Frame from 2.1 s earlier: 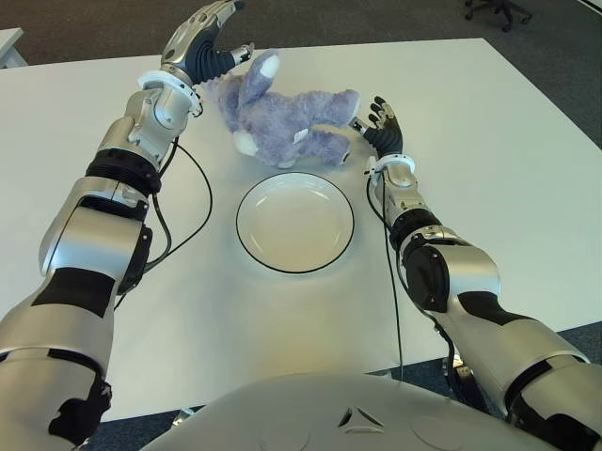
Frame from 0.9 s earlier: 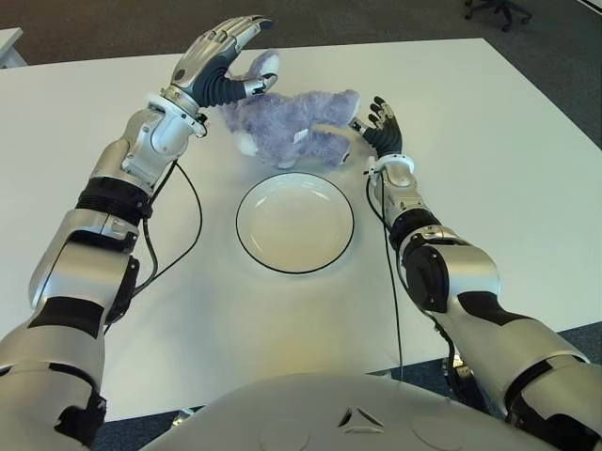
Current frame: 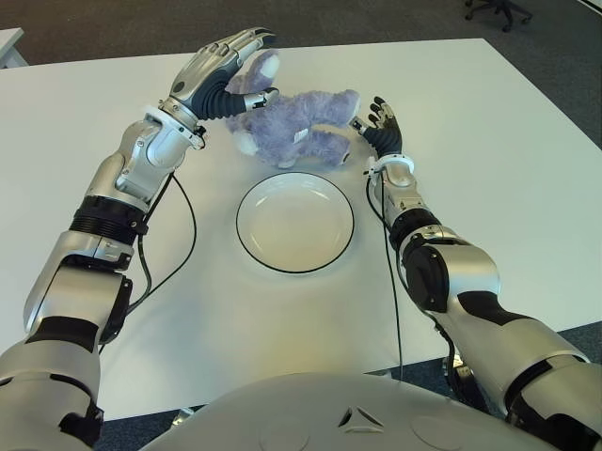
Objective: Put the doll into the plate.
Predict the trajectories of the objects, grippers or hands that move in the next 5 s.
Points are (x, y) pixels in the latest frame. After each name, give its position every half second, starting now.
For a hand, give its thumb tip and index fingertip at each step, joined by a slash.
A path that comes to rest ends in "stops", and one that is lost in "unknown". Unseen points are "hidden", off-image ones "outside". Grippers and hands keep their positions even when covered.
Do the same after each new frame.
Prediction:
left robot hand: (277, 92)/(274, 37) (277, 88)/(274, 38) (277, 83)/(274, 37) (278, 78)/(274, 30) (279, 77)/(276, 28) (280, 77)/(278, 30) (282, 76)/(280, 31) (283, 78)/(281, 35) (284, 84)/(280, 42) (286, 91)/(281, 49) (288, 92)/(281, 49)

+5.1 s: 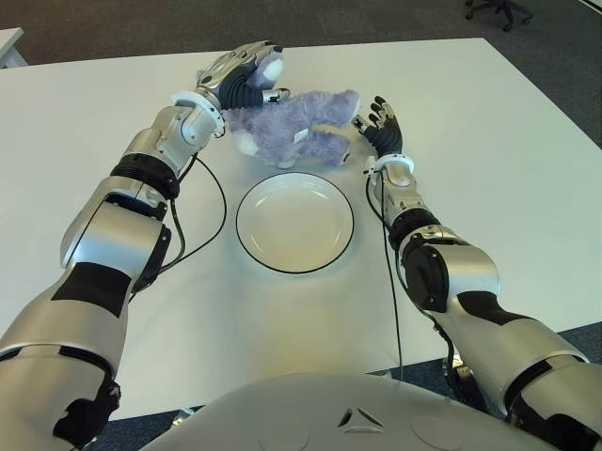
purple plush rabbit doll: (280, 114) (280, 115) (280, 114) (279, 114) (277, 114) (272, 111) (270, 108) (269, 106) (269, 106) (268, 105) (265, 99)
left robot hand: (288, 92)/(281, 49) (285, 90)/(281, 54) (281, 87)/(270, 59) (277, 85)/(259, 65) (270, 87)/(252, 63) (262, 84)/(244, 60) (261, 80)/(240, 57) (261, 79)/(240, 55) (261, 79)/(242, 54) (262, 76)/(243, 50) (260, 66)/(240, 39)

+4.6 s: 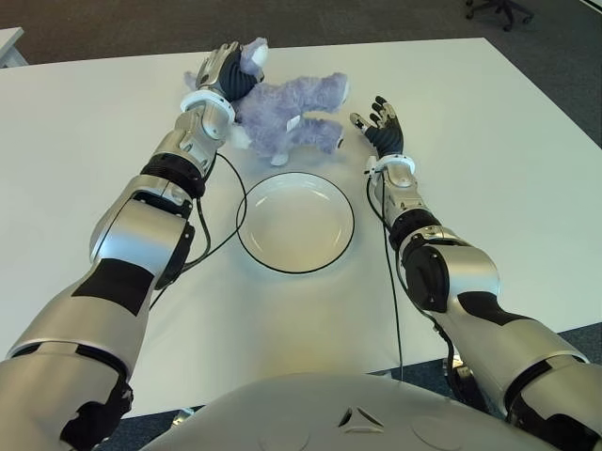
purple plush rabbit doll: (268, 104) (264, 98) (262, 96) (266, 93) (272, 98) (275, 103) (277, 108) (282, 115) (285, 123) (289, 132) (294, 140)
left robot hand: (262, 74)/(243, 49) (260, 64)/(239, 37) (259, 61)/(239, 32) (262, 57)/(241, 27) (267, 59)/(245, 29) (270, 62)/(248, 30) (272, 70)/(249, 36) (276, 75)/(254, 38) (280, 86)/(262, 46) (284, 94)/(265, 56) (287, 102)/(268, 66)

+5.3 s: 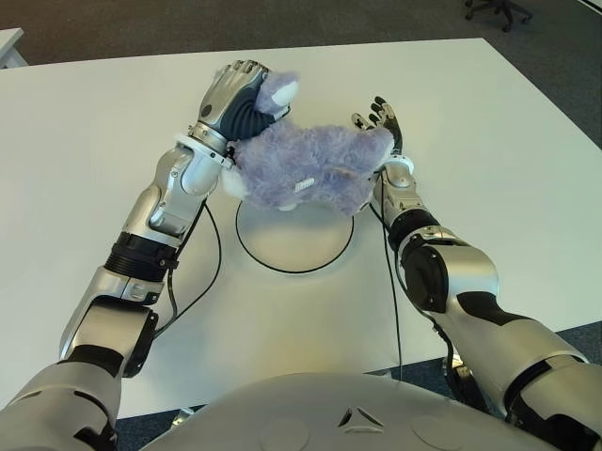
purple plush rabbit doll: (296, 146) (301, 149) (305, 153) (304, 154) (304, 157) (304, 160) (303, 166) (302, 172) (302, 177) stops
white plate with dark rim: (295, 223) (295, 223) (295, 223) (295, 223) (295, 223) (295, 223) (296, 226) (297, 229) (298, 232) stops
left robot hand: (289, 107)/(270, 72) (293, 111)/(275, 76) (296, 115)/(276, 82) (293, 115)/(271, 84) (293, 118)/(272, 89) (293, 121)/(273, 94) (292, 125)/(272, 100) (292, 129)/(271, 106) (291, 133)/(272, 111) (290, 136)/(278, 112) (289, 140)/(284, 114)

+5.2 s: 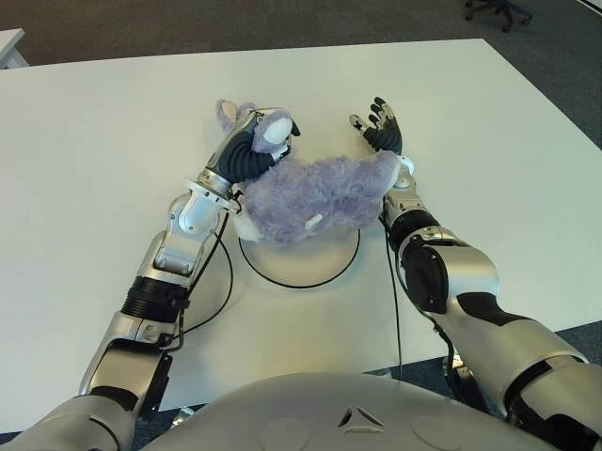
left robot hand: (289, 141)/(287, 115) (294, 143)/(293, 106) (300, 146)/(299, 97) (302, 147)/(300, 93) (304, 148)/(300, 92) (304, 153)/(302, 91) (304, 159)/(302, 92) (297, 157)/(302, 93) (292, 159)/(302, 95) (282, 156)/(290, 85) (262, 149)/(256, 62)

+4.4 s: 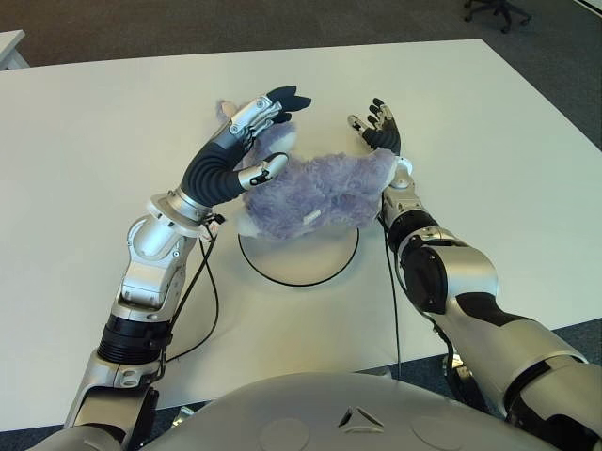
left robot hand: (286, 157)/(296, 89) (266, 150)/(263, 66) (232, 133)/(228, 42) (206, 122)/(205, 26) (188, 107)/(182, 10) (200, 82)/(168, 6) (201, 74)/(169, 13) (197, 72)/(168, 19) (193, 70)/(167, 26) (189, 69)/(166, 33) (186, 77)/(164, 50)

